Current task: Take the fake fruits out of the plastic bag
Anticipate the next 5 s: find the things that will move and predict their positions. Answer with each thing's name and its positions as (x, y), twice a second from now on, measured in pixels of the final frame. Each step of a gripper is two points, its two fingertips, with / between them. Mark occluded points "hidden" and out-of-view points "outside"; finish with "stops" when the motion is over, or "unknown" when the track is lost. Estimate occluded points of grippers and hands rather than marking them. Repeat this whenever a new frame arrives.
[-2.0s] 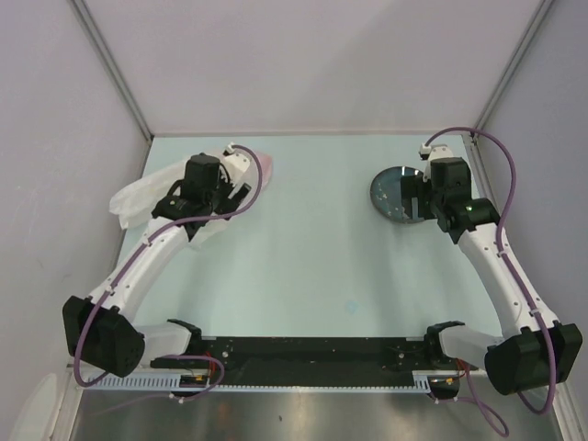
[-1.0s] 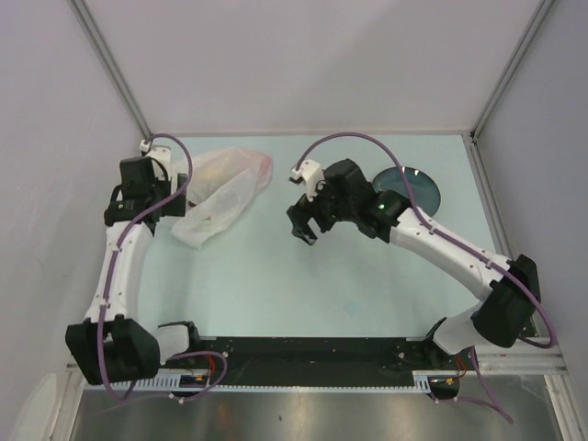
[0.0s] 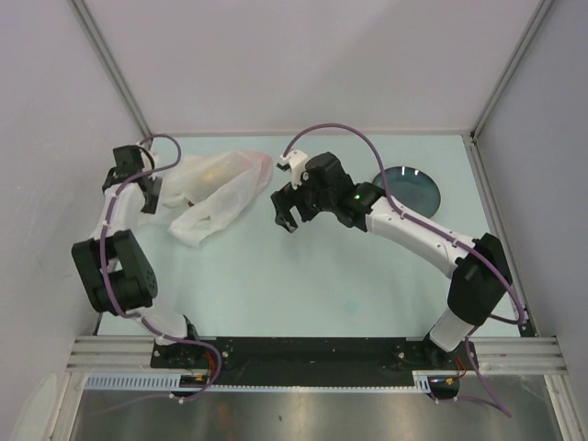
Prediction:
white plastic bag: (208, 193) (215, 196) (220, 197) (221, 195) (252, 168) (281, 164) (307, 124) (313, 143) (311, 173) (317, 179) (317, 179)
yellow banana: hidden hidden hidden hidden (248, 177) hidden hidden (310, 163) (310, 181) stops
red dragon fruit: hidden hidden hidden hidden (253, 166) hidden (317, 117) (324, 138) (327, 166) stops
bunch of dark red grapes: hidden hidden hidden hidden (270, 161) hidden (334, 118) (331, 149) (330, 181) stops
yellow pear: hidden hidden hidden hidden hidden hidden hidden (297, 150) (296, 165) (294, 170) (294, 170)
robot's left gripper: (122, 206)/(143, 210) (193, 213)/(193, 213) (194, 211)/(194, 211) (192, 212)/(192, 212) (214, 180)/(214, 180) (258, 117)/(258, 117) (284, 94)/(284, 94) (274, 155)/(274, 155) (263, 156)/(281, 163) (245, 140)/(271, 152) (228, 140)/(256, 150)
robot's right gripper: (277, 221)/(298, 201) (249, 233)/(265, 210) (218, 250)/(230, 226) (211, 248)/(211, 248) (295, 117)/(295, 117) (333, 87)/(333, 87) (365, 83)/(365, 83) (365, 145)/(365, 145) (364, 160)/(383, 154) (412, 223)/(431, 208) (389, 227)/(396, 211)

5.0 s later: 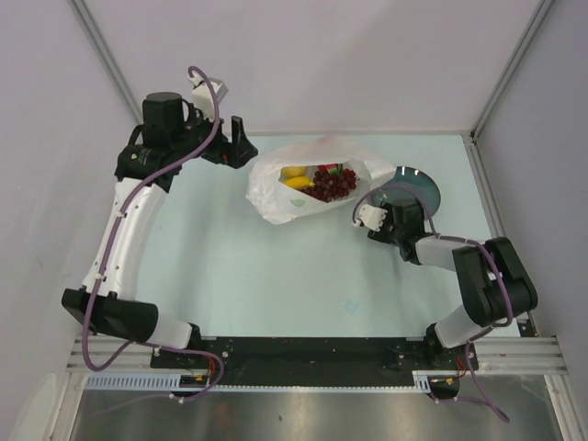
white plastic bag: (317, 179) (317, 179) (317, 179) (317, 179) (317, 179) (317, 179) (314, 179) (301, 178) (298, 179) (294, 183) (294, 186)
dark blue plate: (405, 195) (397, 207) (321, 286) (308, 292) stops
yellow banana: (306, 183) (306, 183) (306, 183) (306, 183) (306, 183) (306, 183) (305, 183) (298, 183) (294, 183) (293, 186) hidden
bunch of dark red grapes: (331, 186) (331, 186) (331, 186) (331, 186) (331, 186) (331, 186) (331, 186) hidden (309, 190) stops
robot's left gripper: (229, 140)/(257, 150) (219, 136)/(248, 146) (213, 144)/(242, 153) (215, 146)/(244, 155) (214, 165)/(243, 174) (228, 202)/(252, 214) (251, 199)/(268, 209) (246, 200)/(246, 200) (235, 208)/(235, 208) (240, 219)/(240, 219) (242, 223)/(242, 223)
robot's right gripper: (390, 229)/(397, 213) (387, 229)/(387, 229) (339, 317)/(339, 317) (328, 320)/(328, 320) (348, 324)/(336, 298) (333, 248)/(347, 218) (308, 200)/(322, 188) (289, 210)/(303, 199) (290, 204)/(305, 194) (319, 226)/(334, 217) (308, 188)/(318, 183)

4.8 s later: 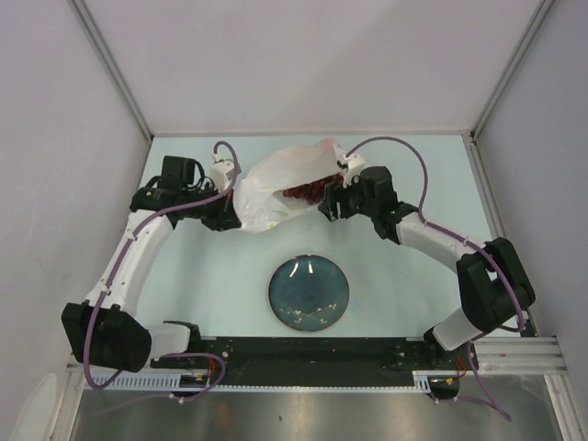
white plastic bag: (292, 186) (296, 186) (295, 181) (295, 181) (296, 182) (296, 182) (298, 184) (301, 184) (307, 184) (316, 187) (319, 189)
yellow banana: hidden (293, 186) (294, 183) (293, 182) (293, 181) (294, 180) (294, 176) (305, 174) (308, 210) (288, 253) (283, 275)
bunch of dark red grapes: (312, 190) (309, 191) (309, 192) (309, 193) (309, 193) (309, 193) (310, 194) (314, 193) (317, 195) (320, 198) (322, 198)
robot's left gripper: (241, 224)/(241, 224) (243, 213)/(243, 213) (247, 206)/(247, 206) (248, 210)/(248, 210) (246, 211)/(246, 211) (245, 210)/(245, 210) (246, 210)/(246, 210) (248, 203)/(248, 203) (250, 202)/(250, 202) (251, 205)/(251, 205) (250, 207)/(250, 207)
robot's right gripper: (318, 207)/(335, 199) (302, 192)/(309, 187) (297, 191)/(302, 188) (294, 183)/(304, 177) (298, 180)/(306, 176) (302, 180)/(305, 178) (301, 171)/(304, 169) (316, 181)/(319, 179) (347, 194)/(350, 192) (311, 239)/(313, 235) (304, 255)/(305, 251)

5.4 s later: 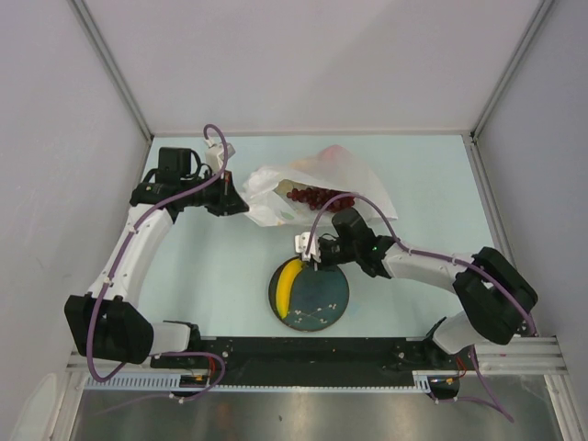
white plastic bag: (319, 189) (318, 190) (318, 191) (318, 191) (314, 186) (313, 189) (315, 189) (317, 178) (320, 162) (320, 156) (319, 166)
bunch of dark red grapes: (322, 198) (322, 198) (322, 198) (322, 198) (318, 197) (317, 199) (318, 200) (322, 192) (329, 177) (331, 170) (337, 185)
robot's left gripper: (248, 208)/(248, 208) (246, 210)/(246, 210) (246, 214)/(246, 214) (247, 214)/(247, 214) (252, 191)/(252, 191) (248, 196)/(248, 196) (253, 206)/(253, 206) (255, 200)/(258, 202) (253, 200)/(256, 202) (252, 200)/(255, 202) (251, 195)/(259, 201)
robot's right gripper: (301, 265)/(301, 261) (300, 268)/(299, 264) (301, 274)/(299, 264) (311, 245)/(312, 232) (301, 190)/(304, 186) (312, 172)/(319, 166) (324, 173)/(336, 165) (325, 171)/(340, 166) (323, 162)/(337, 160) (328, 156)/(335, 155) (330, 162)/(338, 161)

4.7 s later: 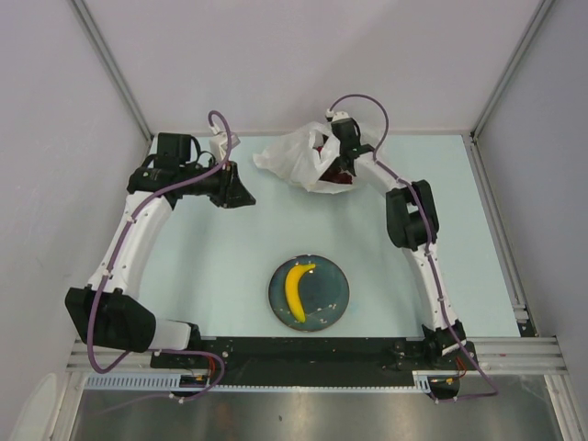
white plastic bag: (320, 159) (319, 173) (326, 173) (325, 173) (325, 173) (330, 168) (337, 168) (340, 171) stops
yellow banana: (295, 292) (295, 292) (295, 292) (295, 292) (295, 292) (295, 292) (295, 292) (294, 291) (291, 289) (285, 286) (285, 288)
red dragon fruit: hidden (325, 161) (330, 165) hidden hidden (339, 171) (327, 221) (318, 262) (319, 273) (314, 278) (311, 277)
bunch of dark red grapes: (335, 175) (338, 195) (340, 197) hidden hidden (326, 189) (326, 190) (329, 194) stops
robot's left gripper: (252, 198)/(256, 201) (254, 193)/(264, 200) (303, 193)/(310, 206) (334, 191)/(349, 213) (329, 199)/(329, 199) (301, 169)/(301, 169) (309, 176)/(309, 176) (311, 179)/(311, 179) (308, 183)/(308, 183) (307, 187)/(307, 187) (309, 189)/(309, 189)
robot's right gripper: (328, 159)/(335, 157) (331, 163)/(339, 162) (333, 166)/(340, 166) (331, 173)/(339, 174) (333, 170)/(341, 172) (346, 176)/(354, 176) (334, 229)/(339, 223) (343, 273)/(344, 264) (344, 280)/(343, 271) (331, 278)/(329, 269) (331, 277)/(329, 266)

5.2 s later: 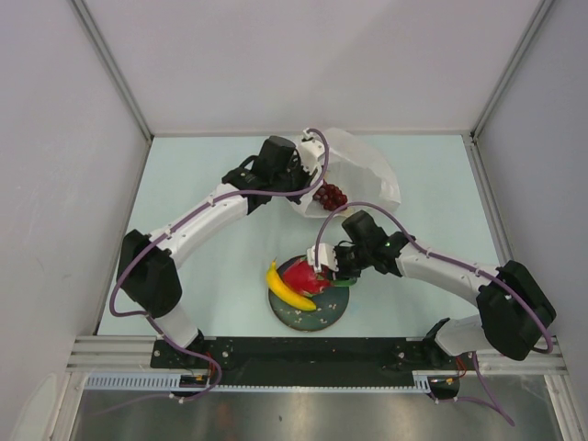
white plastic bag: (344, 174) (344, 174) (340, 173) (331, 179) (313, 190) (313, 186) (314, 186) (314, 187) (310, 185) (299, 195) (304, 199)
bunch of dark red grapes: (330, 196) (331, 197) (327, 194) (315, 184) (307, 187) (310, 190) (314, 195) (318, 198) (322, 198) (309, 197) (302, 195)
yellow pear: hidden hidden hidden hidden hidden (299, 176) (303, 179) (310, 186) (316, 196) (320, 212) (329, 230)
robot's left gripper: (310, 190)/(310, 190) (312, 191)/(312, 191) (311, 190)/(311, 190) (275, 209)/(275, 209) (256, 223)/(256, 223) (272, 206)/(272, 206) (273, 202)/(273, 202) (275, 191)/(275, 191) (260, 207)/(260, 207) (248, 238)/(248, 238) (266, 222)/(266, 222)
robot's right gripper: (331, 277)/(329, 266) (330, 277)/(329, 252) (341, 209)/(352, 198) (312, 196)/(318, 190) (282, 179)/(305, 165) (278, 170)/(301, 159) (291, 170)/(306, 161) (287, 178)/(302, 167) (297, 197)/(311, 184) (304, 216)/(315, 199) (324, 244)/(329, 221)

